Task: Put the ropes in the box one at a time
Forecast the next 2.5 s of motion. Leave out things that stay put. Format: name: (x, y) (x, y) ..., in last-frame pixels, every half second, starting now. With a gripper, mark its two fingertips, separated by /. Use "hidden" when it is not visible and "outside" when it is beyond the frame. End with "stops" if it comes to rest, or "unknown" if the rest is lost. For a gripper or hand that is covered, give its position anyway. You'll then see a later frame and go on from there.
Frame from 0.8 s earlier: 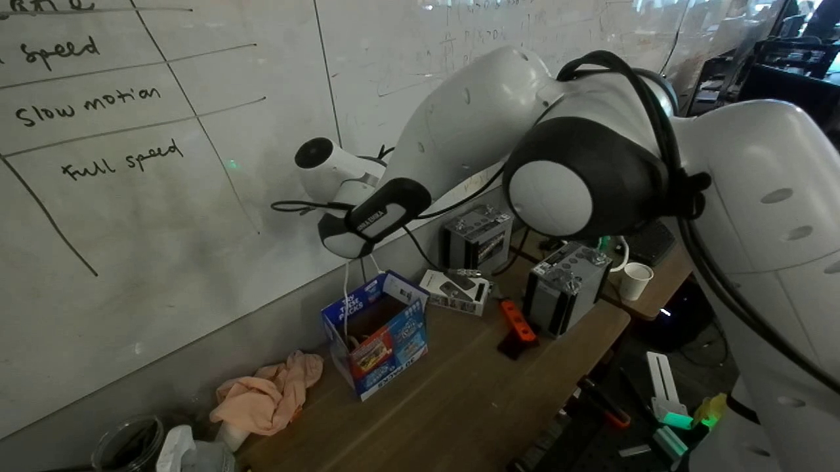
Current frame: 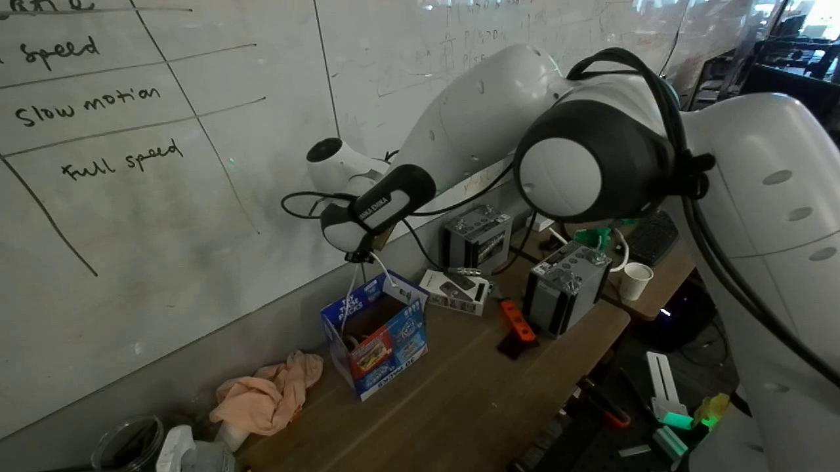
white rope: (360, 302) (355, 330) (353, 340) stops
gripper: (372, 257)/(371, 260) (382, 252)/(372, 269) (414, 217)/(396, 240) (465, 197)/(443, 214) (528, 169)/(505, 185) (557, 174)/(542, 192)

